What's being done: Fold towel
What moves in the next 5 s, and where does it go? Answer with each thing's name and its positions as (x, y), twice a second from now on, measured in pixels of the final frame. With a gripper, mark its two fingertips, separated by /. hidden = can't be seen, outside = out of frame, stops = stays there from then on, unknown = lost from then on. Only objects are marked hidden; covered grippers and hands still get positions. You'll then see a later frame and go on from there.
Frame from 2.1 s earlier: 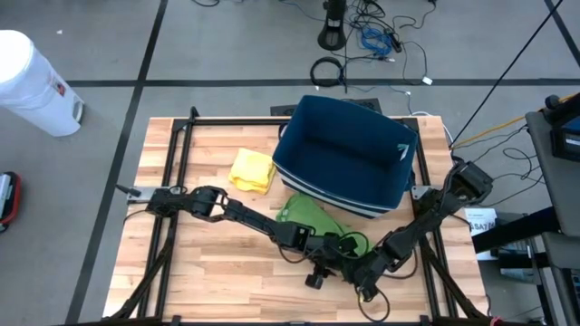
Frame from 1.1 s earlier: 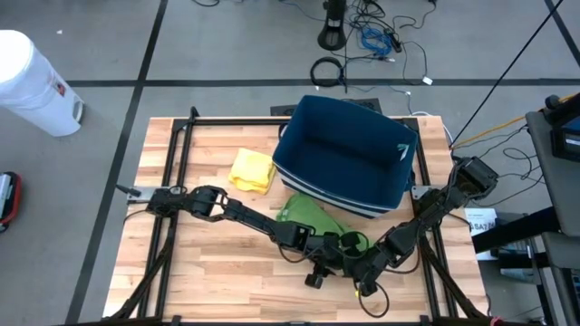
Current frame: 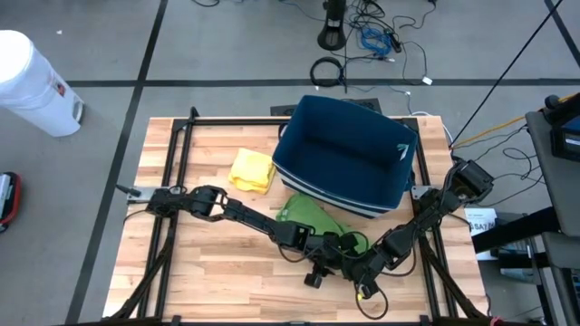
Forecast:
green towel: (322, 229) (324, 231) (326, 236) (328, 238) (330, 240) (332, 241) (331, 242) (331, 244) (329, 244) (326, 243) (324, 243)
robot's left gripper: (337, 265)/(334, 274) (338, 266)/(335, 274) (338, 265)/(334, 274) (337, 265)/(334, 273) (335, 264)/(332, 273) (333, 264)/(330, 273) (323, 267)/(320, 275) (317, 266)/(313, 275) stops
robot's right gripper: (342, 273)/(339, 265) (353, 286)/(349, 278) (358, 304)/(353, 297) (364, 296)/(359, 288) (367, 281)/(363, 273) (373, 276)/(369, 268) (371, 273)/(368, 264) (381, 271)/(378, 262) (375, 274)/(372, 265) (364, 272)/(362, 266) (362, 269)/(362, 269)

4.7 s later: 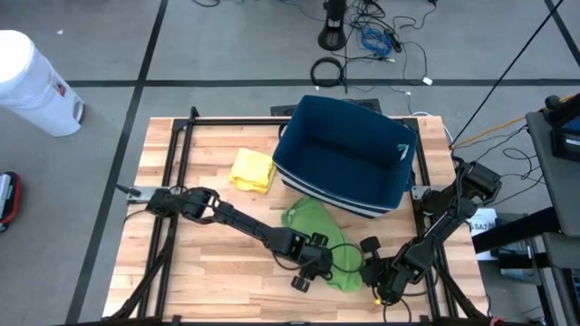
green towel: (324, 243) (324, 243) (324, 243) (323, 243) (322, 243) (321, 243) (320, 242) (325, 254) (337, 283) (339, 256) (343, 272)
robot's left gripper: (317, 266)/(313, 274) (312, 264)/(309, 273) (328, 279)/(323, 287) (328, 283)/(324, 292) (332, 279)/(327, 287) (331, 278)/(326, 286) (330, 279)/(328, 282) (331, 273)/(331, 273) (326, 275)/(326, 276) (326, 251)/(326, 251) (321, 275)/(321, 275)
robot's right gripper: (362, 270)/(362, 269) (363, 269)/(363, 269) (362, 269)/(362, 269) (361, 268)/(361, 268) (357, 266)/(357, 266) (354, 265)/(354, 265) (351, 264)/(351, 264) (357, 279)/(357, 279) (379, 284)/(379, 284) (365, 250)/(365, 250) (378, 278)/(378, 278)

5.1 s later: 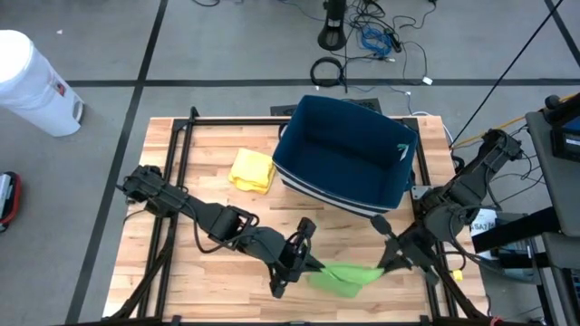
green towel: (344, 278) (331, 259) (337, 245) (340, 270) (349, 279) (347, 274) (333, 248) (333, 241) (334, 258) (332, 235) (332, 235)
robot's left gripper: (324, 269)/(324, 269) (325, 217)/(325, 217) (321, 243)/(321, 243) (321, 264)/(320, 264) (314, 293)/(314, 293) (316, 276)/(316, 276) (326, 215)/(326, 215) (316, 258)/(316, 258) (315, 273)/(315, 273) (327, 217)/(327, 217) (318, 221)/(318, 221)
robot's right gripper: (375, 273)/(375, 273) (350, 228)/(350, 228) (364, 252)/(364, 252) (375, 271)/(375, 271) (394, 287)/(394, 287) (379, 272)/(379, 272) (353, 231)/(353, 231) (366, 251)/(366, 251) (368, 271)/(368, 271) (352, 226)/(352, 226) (374, 226)/(374, 226)

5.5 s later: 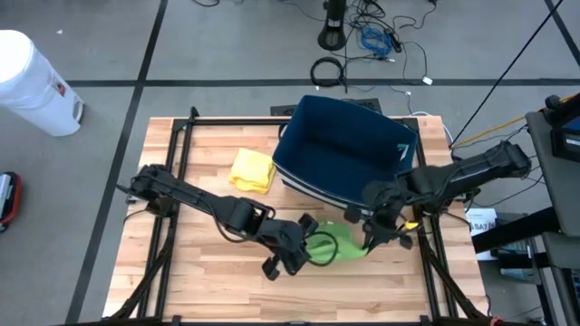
blue fabric basket: (345, 156) (349, 153) (351, 151) (350, 152) (353, 149) stops
robot's left gripper: (310, 258)/(310, 258) (312, 267)/(311, 267) (320, 266)/(320, 266) (323, 247)/(322, 248) (324, 230)/(320, 235) (319, 219)/(314, 227) (318, 231)/(312, 239) (319, 250)/(313, 257) (328, 247)/(321, 255) (316, 224)/(310, 233) (279, 189)/(275, 201)
robot's right gripper: (364, 254)/(364, 254) (364, 269)/(364, 269) (362, 273)/(362, 273) (350, 248)/(350, 248) (351, 228)/(348, 223) (353, 229)/(346, 217) (356, 233)/(348, 221) (393, 264)/(378, 254) (405, 273)/(389, 264) (424, 251)/(410, 240) (432, 240)/(418, 229)

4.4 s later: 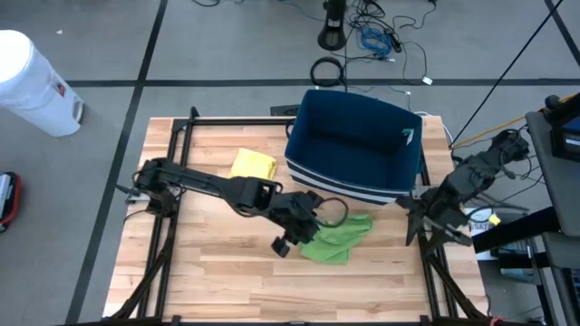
robot's left gripper: (320, 229)/(314, 239) (289, 196)/(285, 208) (238, 170)/(236, 183) (214, 176)/(212, 188) (227, 199)/(225, 209) (241, 217)/(238, 227) (254, 223)/(251, 233) (263, 227)/(261, 237) (269, 232)/(268, 242) stops
robot's right gripper: (423, 256)/(408, 246) (431, 241)/(417, 230) (434, 235)/(420, 223) (433, 233)/(419, 221) (411, 247)/(398, 235) (398, 259)/(386, 248) (383, 258)/(375, 249) (374, 261)/(367, 252) (366, 266)/(360, 257) (355, 275)/(349, 266) (349, 264)/(347, 255)

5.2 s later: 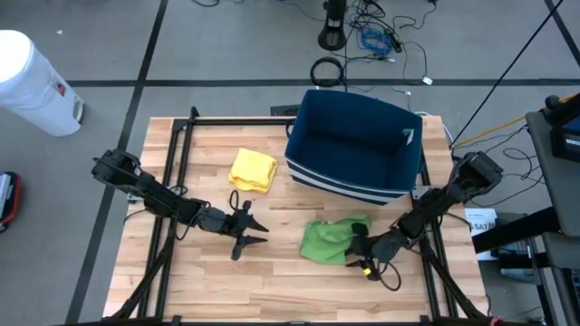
green towel: (333, 238) (327, 236) (319, 256) (327, 252) (327, 250) (324, 252) (320, 249) (318, 246) (318, 246) (318, 247) (325, 254)
robot's left gripper: (269, 233)/(268, 242) (269, 232)/(268, 241) (269, 232)/(268, 241) (269, 232)/(268, 241) (269, 232)/(268, 241) (270, 231)/(268, 240) (270, 230)/(268, 239) (271, 232)/(270, 241) (305, 238)/(304, 247) (319, 232)/(319, 248) (324, 244)/(324, 245)
robot's right gripper: (346, 265)/(343, 255) (335, 256)/(335, 252) (328, 261)/(328, 261) (341, 253)/(341, 253) (357, 276)/(357, 276) (358, 277)/(358, 277) (336, 248)/(332, 234) (342, 258)/(337, 243) (342, 255)/(338, 242) (340, 256)/(337, 243) (346, 267)/(342, 254)

